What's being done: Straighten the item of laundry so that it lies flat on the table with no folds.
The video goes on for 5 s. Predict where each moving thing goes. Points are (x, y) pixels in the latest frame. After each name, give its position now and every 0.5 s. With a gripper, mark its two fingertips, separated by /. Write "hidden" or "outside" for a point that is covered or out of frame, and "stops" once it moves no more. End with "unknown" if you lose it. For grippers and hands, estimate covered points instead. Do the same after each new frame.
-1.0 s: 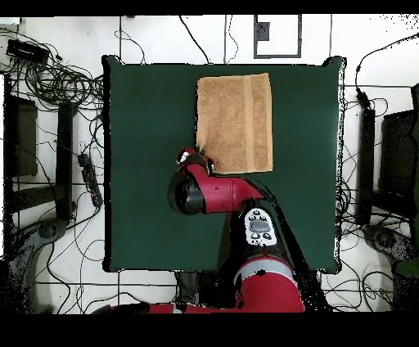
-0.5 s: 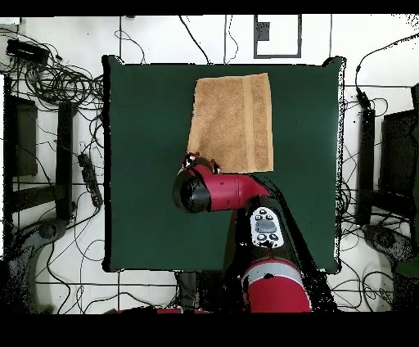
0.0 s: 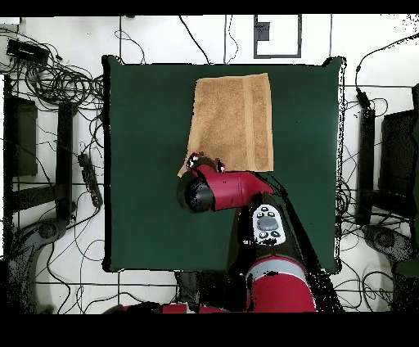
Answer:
tan towel: (230, 126) (230, 126) (230, 126) (230, 126) (230, 126) (230, 126) (230, 124) (231, 120) (233, 116) (233, 116) (232, 119)
gripper: (205, 154)/(217, 159) (205, 153)/(217, 158) (204, 153)/(216, 157) (221, 145)/(233, 151) (246, 136)/(258, 142) (250, 138)/(261, 143) (251, 133)/(262, 138) (254, 124)/(263, 128) (260, 119)/(260, 119) (260, 120)/(260, 120) (259, 131)/(259, 131)

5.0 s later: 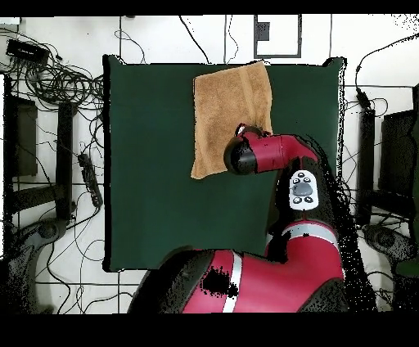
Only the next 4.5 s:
tan towel: (232, 119) (235, 129) (240, 139) (251, 149) (271, 162) (278, 165) stops
gripper: (259, 127)/(259, 127) (260, 145)/(260, 145) (264, 158)/(264, 158) (275, 170)/(275, 170) (303, 180)/(303, 180) (307, 181)/(318, 188) (304, 180)/(315, 186) (298, 179)/(310, 186) (286, 174)/(298, 180) (282, 167)/(293, 173)

